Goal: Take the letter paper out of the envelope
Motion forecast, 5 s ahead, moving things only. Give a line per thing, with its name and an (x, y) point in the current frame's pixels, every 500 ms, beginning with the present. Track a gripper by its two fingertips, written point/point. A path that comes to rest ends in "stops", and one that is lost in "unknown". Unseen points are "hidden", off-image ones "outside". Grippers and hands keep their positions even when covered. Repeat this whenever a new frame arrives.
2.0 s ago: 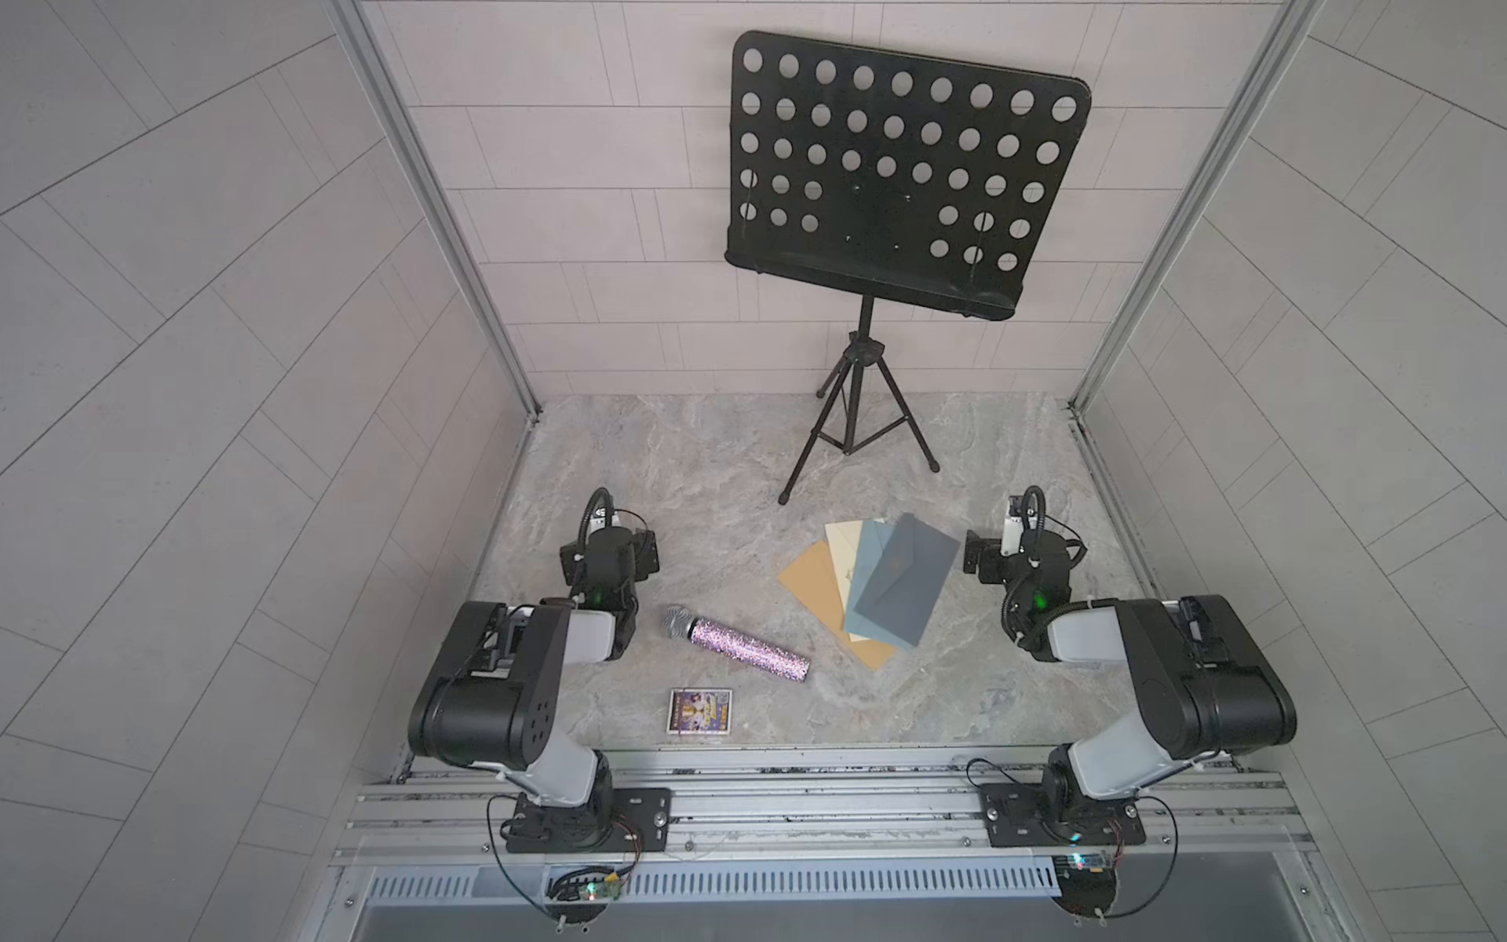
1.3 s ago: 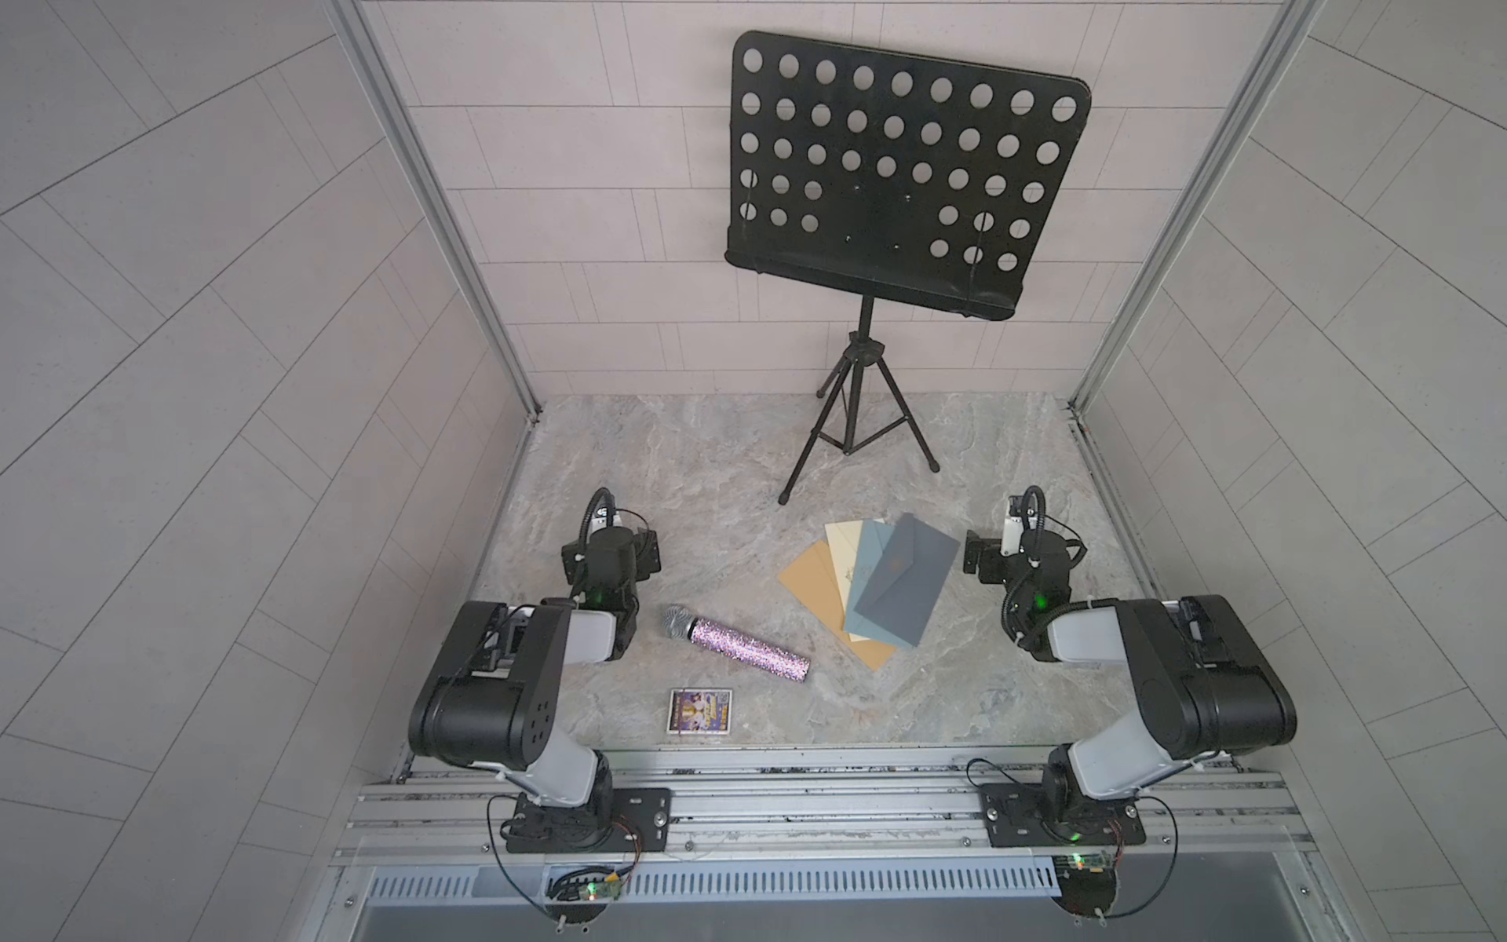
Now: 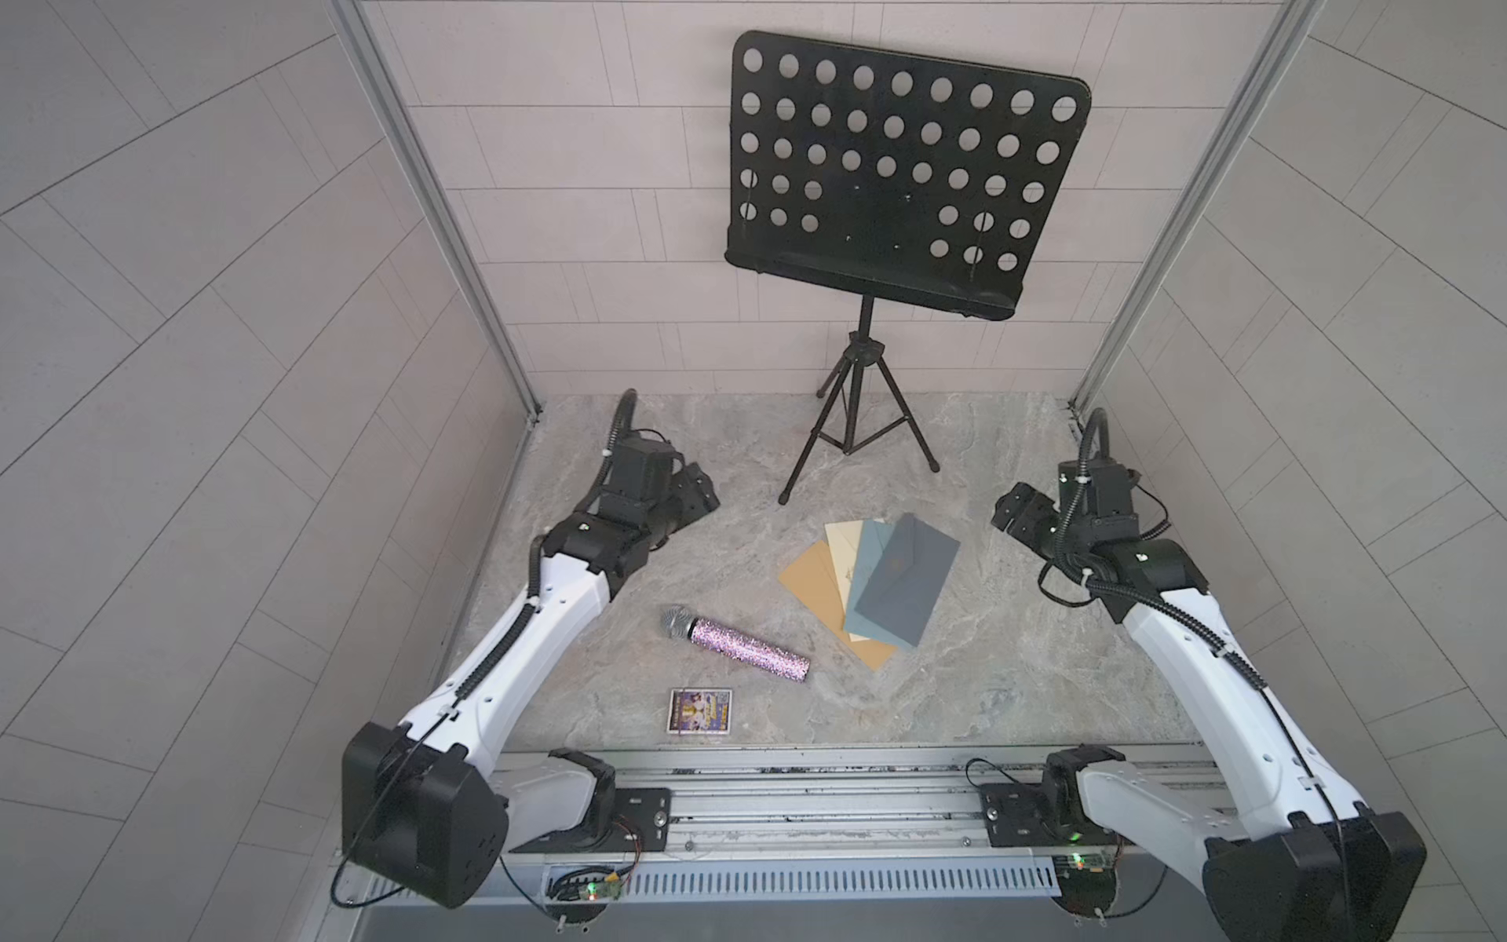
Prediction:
dark grey envelope: (907, 579) (907, 579) (907, 579) (906, 579) (903, 575) (895, 563) (881, 541) (872, 531) (866, 535) stops
left gripper: (692, 480)/(709, 499) (864, 556)/(864, 584) (925, 568)/(914, 596) (925, 569)/(917, 586) (912, 562)/(908, 571) (894, 546)/(891, 554) (871, 524)/(869, 531) (860, 523)/(860, 530) (854, 533)/(854, 540) stops
right gripper: (996, 518)/(1010, 497) (977, 565)/(989, 544) (989, 601)/(1001, 579) (994, 615)/(1005, 593) (994, 612)/(1006, 591) (995, 599)/(1007, 578) (975, 574)/(987, 552) (909, 538)/(921, 517) (872, 525)/(884, 504) stops

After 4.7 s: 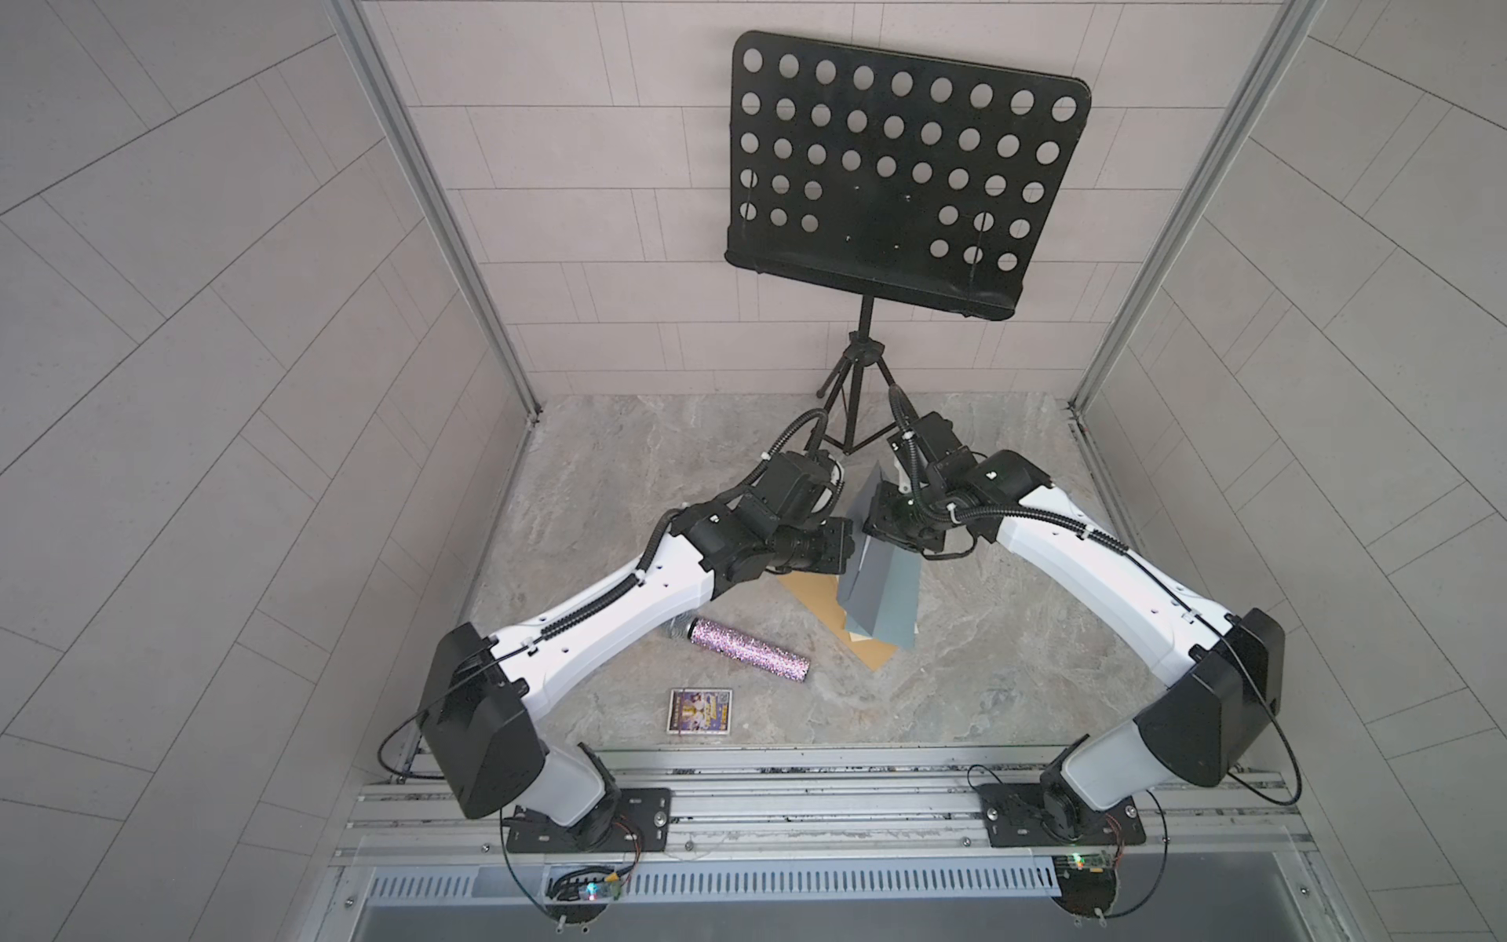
dark grey envelope: (864, 539) (861, 548) (858, 557) (851, 573) (848, 590) (846, 597) (843, 599) (840, 598) (836, 588) stops
left gripper: (852, 535)/(852, 542) (853, 539)/(853, 547) (854, 544)/(854, 551) (851, 556)/(851, 563) (846, 568)/(845, 576) (843, 576)/(841, 583) (839, 583)/(837, 590) (836, 590)/(834, 597) stops
right gripper: (864, 523)/(874, 504) (862, 523)/(871, 506) (860, 523)/(868, 508) (854, 536)/(861, 521) (853, 548)/(858, 533) (860, 546)/(861, 530) stops

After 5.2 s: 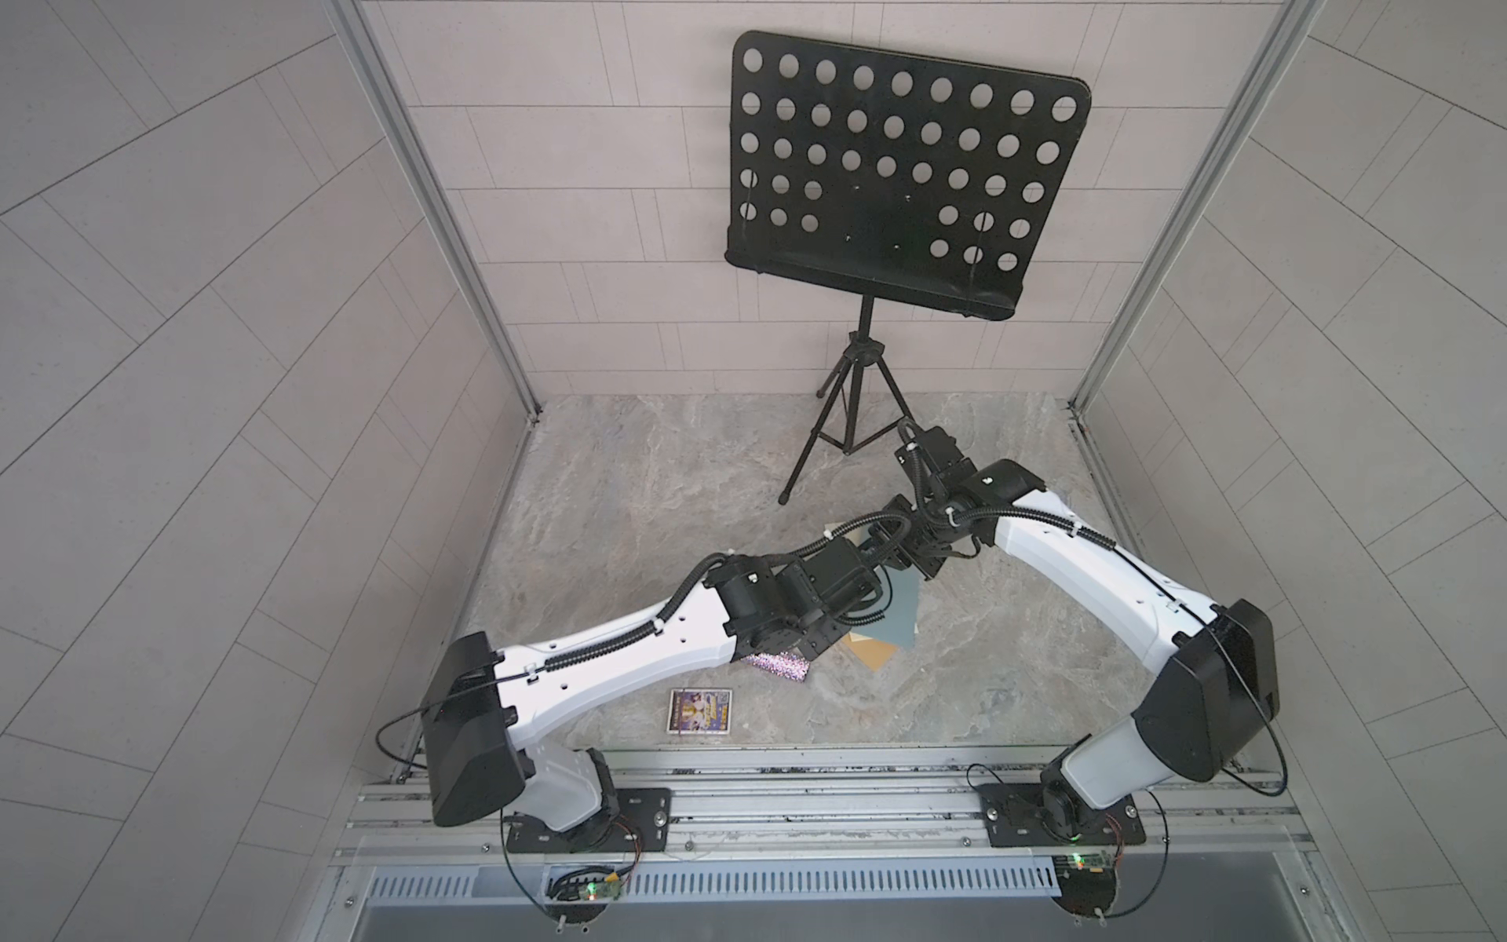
dark grey envelope: (834, 586) (832, 586) (829, 582) (825, 576) (823, 570) (822, 567) (820, 563) (817, 559) (801, 569) (787, 584) (783, 589)
left gripper: (836, 598)/(831, 605) (834, 598)/(829, 605) (828, 592)/(824, 599) (823, 582)/(818, 589) (822, 575)/(817, 582) (823, 570)/(818, 577) (824, 565)/(819, 572) (823, 560)/(818, 567) (811, 568)/(806, 575) (798, 580)/(793, 587) (792, 585)/(788, 592)
right gripper: (878, 544)/(871, 528) (882, 542)/(877, 524) (897, 547)/(889, 527) (908, 550)/(896, 531) (899, 546)/(888, 529) (882, 541)/(874, 523) (866, 535)/(860, 517) (857, 531)/(852, 512) (854, 558)/(848, 542) (849, 571)/(844, 558) (845, 569)/(841, 557)

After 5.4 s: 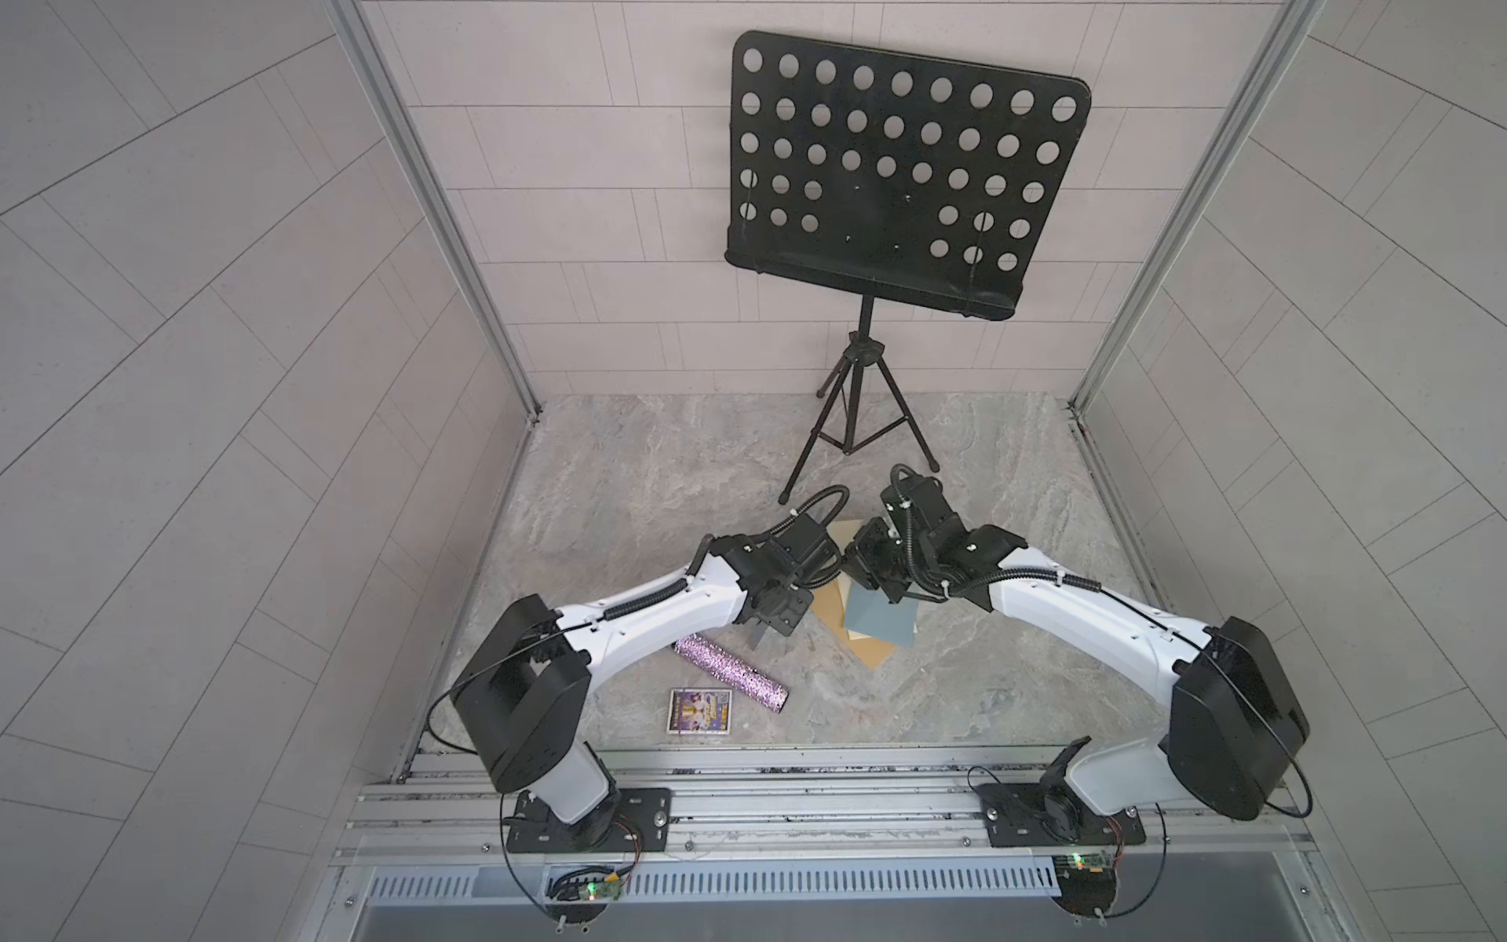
dark grey envelope: (782, 589) (779, 586) (782, 581) (790, 576) (791, 573) (791, 568) (791, 562) (791, 554) stops
left gripper: (791, 586)/(787, 593) (787, 583)/(782, 591) (790, 578)/(785, 585) (799, 571)/(794, 578) (801, 568)/(796, 575) (801, 564)/(796, 571) stops
right gripper: (843, 568)/(838, 556) (840, 566)/(835, 556) (836, 558)/(833, 545) (832, 545)/(829, 530) (828, 544)/(826, 530) (826, 544)/(823, 530) (824, 544)/(822, 530) (826, 545)/(823, 531) (829, 549)/(827, 535) (838, 558)/(836, 544) (841, 556)/(838, 542)

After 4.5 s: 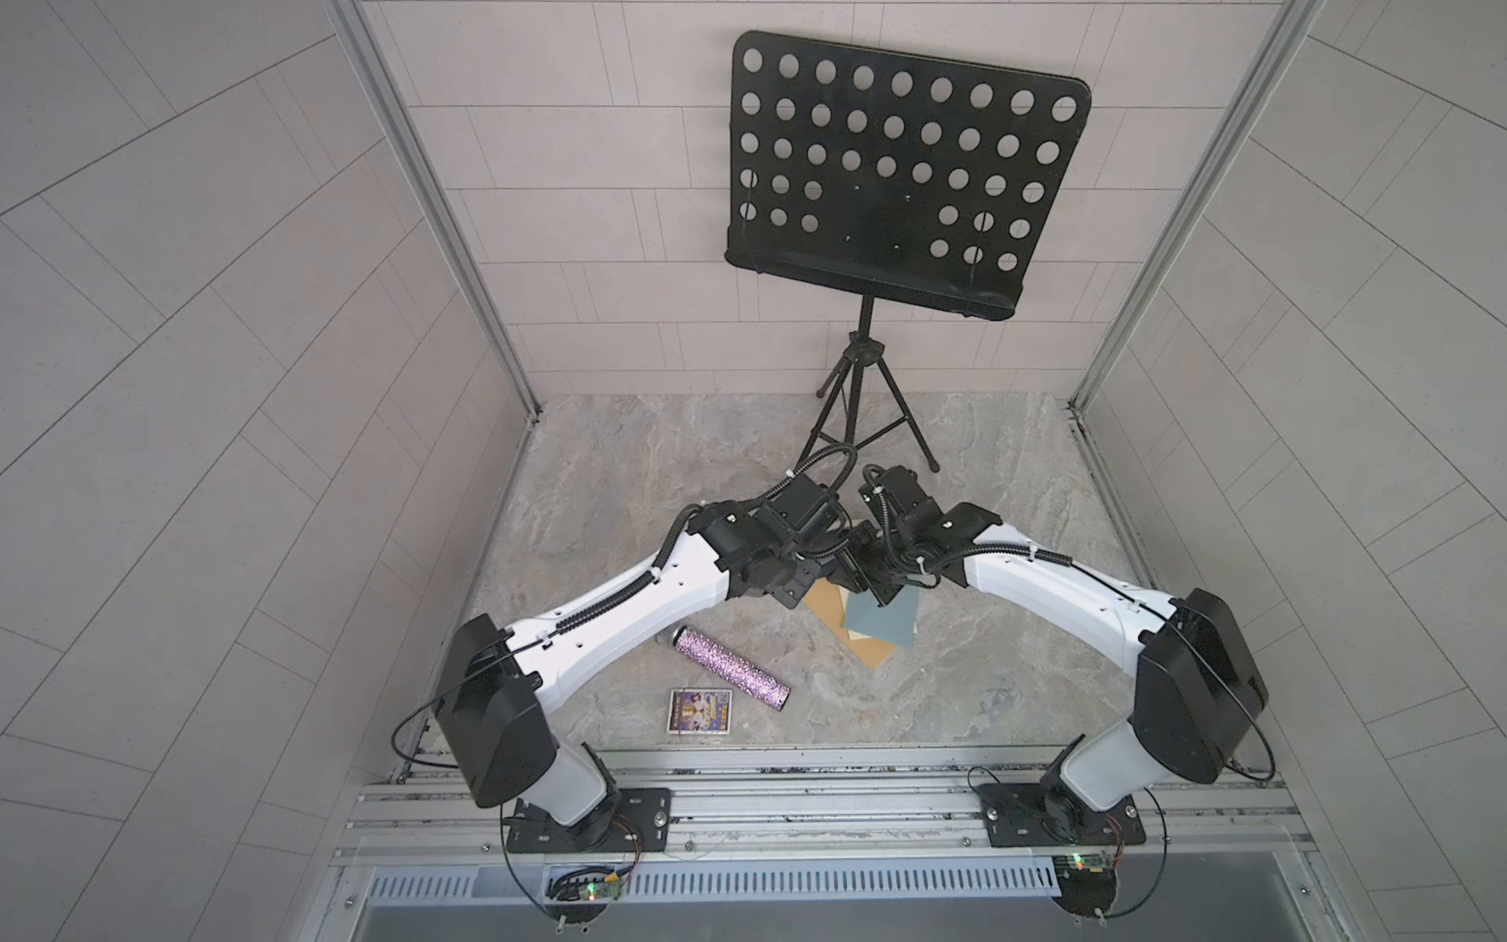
dark grey envelope: (798, 551) (801, 551) (806, 553) (809, 553) (810, 553) (810, 553) (802, 559) (785, 569) (778, 572) (775, 572) (791, 566)
right gripper: (838, 558)/(836, 544) (841, 556)/(838, 542) (847, 532)/(845, 518) (851, 516)/(849, 502) (851, 511)/(849, 497) (848, 512)/(845, 498) (843, 535)/(838, 523) (836, 568)/(829, 558) (832, 568)/(826, 558) (834, 568)/(826, 558) (843, 545)/(838, 534)

